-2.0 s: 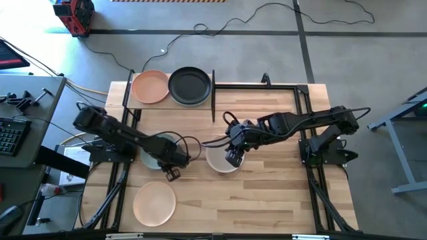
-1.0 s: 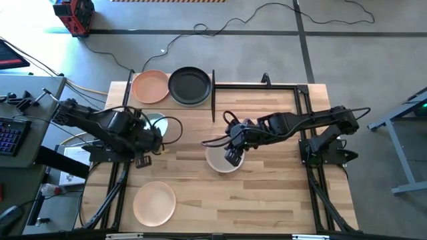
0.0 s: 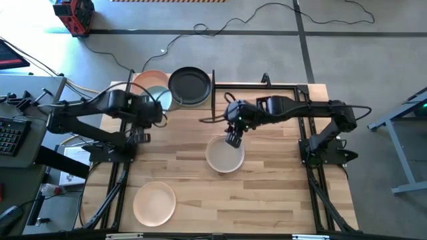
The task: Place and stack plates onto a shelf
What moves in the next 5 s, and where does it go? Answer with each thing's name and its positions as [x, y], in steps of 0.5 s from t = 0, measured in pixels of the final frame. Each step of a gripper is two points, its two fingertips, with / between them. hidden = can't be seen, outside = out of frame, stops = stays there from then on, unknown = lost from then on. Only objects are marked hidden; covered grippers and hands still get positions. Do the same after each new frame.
pale green plate: [153, 103] [145, 84] [146, 83] [148, 84] [149, 86] stops
robot's left gripper: [151, 122]/[151, 122] [142, 104]/[142, 104] [141, 100]/[141, 100] [143, 99]/[143, 99] [145, 101]/[145, 101] [147, 100]/[147, 100] [147, 99]/[147, 102] [144, 100]/[144, 102] [150, 103]/[150, 103] stops
robot's right gripper: [225, 131]/[228, 125] [227, 120]/[229, 114] stops

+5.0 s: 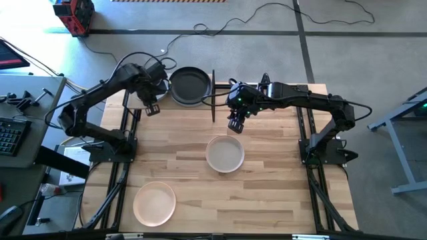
robot's left gripper: [152, 101]/[152, 101] [154, 102]/[154, 103] [155, 97]/[155, 97] [158, 117]/[158, 117] [155, 134]/[155, 134] [147, 148]/[147, 149] [150, 157]/[150, 158] [155, 157]/[156, 157] [157, 154]/[157, 155] stops
robot's right gripper: [228, 118]/[230, 113] [228, 118]/[230, 113] [228, 118]/[230, 113] [227, 122]/[230, 117] [226, 141]/[228, 136] [225, 162]/[227, 156] [225, 172]/[225, 166] [223, 176]/[223, 170] [221, 174]/[222, 169] [222, 174]/[223, 169] [224, 172]/[224, 172]

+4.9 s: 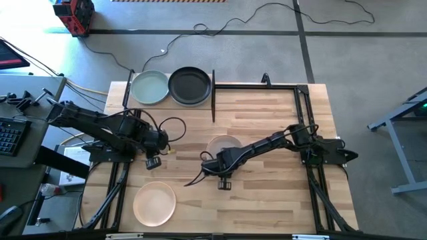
white plate: [225, 154] [223, 154] [222, 156] [214, 159] [207, 161] [202, 159] [200, 156] [200, 154] [200, 152] [192, 147] [181, 141]
robot's left gripper: [158, 153]/[159, 154] [157, 153]/[157, 153] [153, 151]/[153, 154] [167, 154]/[169, 156] [172, 156]/[175, 157] [175, 154]/[178, 154] [177, 154]/[180, 154] [178, 154]/[181, 155] [182, 152]/[182, 152] [181, 150]/[181, 150] [171, 144]/[171, 144]
robot's right gripper: [223, 172]/[223, 172] [223, 170]/[223, 170] [223, 170]/[223, 170] [222, 171]/[222, 171] [220, 176]/[220, 176] [217, 171]/[217, 171] [215, 170]/[215, 170] [213, 166]/[213, 166] [214, 166]/[214, 166] [216, 166]/[215, 165] [219, 161]/[216, 155]

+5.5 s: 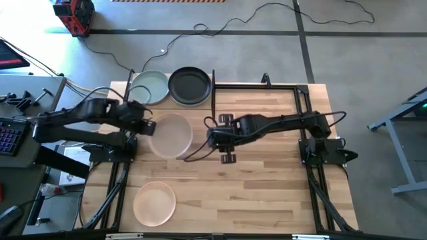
white plate: [170, 136] [158, 108] [148, 83] [143, 74] [145, 80] [148, 83] [149, 84] stops
robot's left gripper: [152, 130]/[152, 130] [141, 113]/[141, 113] [129, 91]/[129, 91] [125, 81]/[125, 81] [125, 88]/[125, 88] [130, 90]/[130, 90] [131, 90]/[132, 90] [133, 95]/[138, 94] [136, 98]/[141, 97] [143, 97]/[148, 96] [143, 98]/[147, 97]
robot's right gripper: [219, 144]/[219, 137] [221, 127]/[220, 120] [225, 111]/[224, 104] [228, 102]/[228, 96] [229, 104]/[229, 98] stops

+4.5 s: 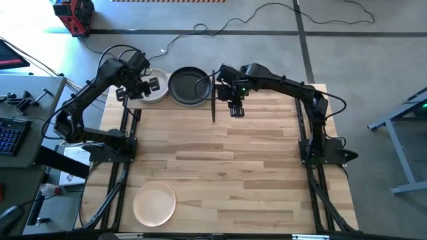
robot's left gripper: [143, 97]/[148, 96] [143, 98]/[147, 97] [151, 92]/[155, 91] [158, 114]/[162, 115] [156, 138]/[159, 140] [143, 157]/[145, 160] [147, 167]/[149, 171] [155, 174]/[156, 179] [158, 176]/[159, 180] [162, 179]/[162, 184] [163, 180]/[163, 185]
robot's right gripper: [229, 107]/[229, 101] [229, 107]/[229, 101] [229, 107]/[229, 101] [233, 110]/[234, 104] [231, 124]/[233, 118] [222, 146]/[225, 140] [214, 161]/[217, 155] [215, 166]/[217, 160] stops

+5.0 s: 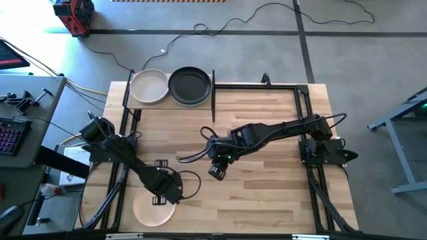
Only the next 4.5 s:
light peach plate: [154, 204] [154, 204] [154, 204] [154, 204] [154, 204] [154, 205] [153, 206] [153, 207] [151, 193] [154, 174]
robot's left gripper: [163, 180]/[163, 185] [161, 182]/[160, 187] [162, 182]/[161, 186] [167, 183]/[165, 188] [167, 183]/[166, 187] [167, 182]/[166, 187] [168, 186]/[167, 189] [164, 189]/[164, 189] [154, 177]/[154, 177] [145, 154]/[145, 154]
robot's right gripper: [214, 165]/[217, 160] [219, 171]/[221, 165] [225, 177]/[226, 170] [225, 177]/[226, 170] [225, 177]/[226, 170] [224, 177]/[225, 170] [224, 177]/[225, 170] [224, 177]/[225, 170] [222, 175]/[224, 169] [221, 172]/[223, 165]

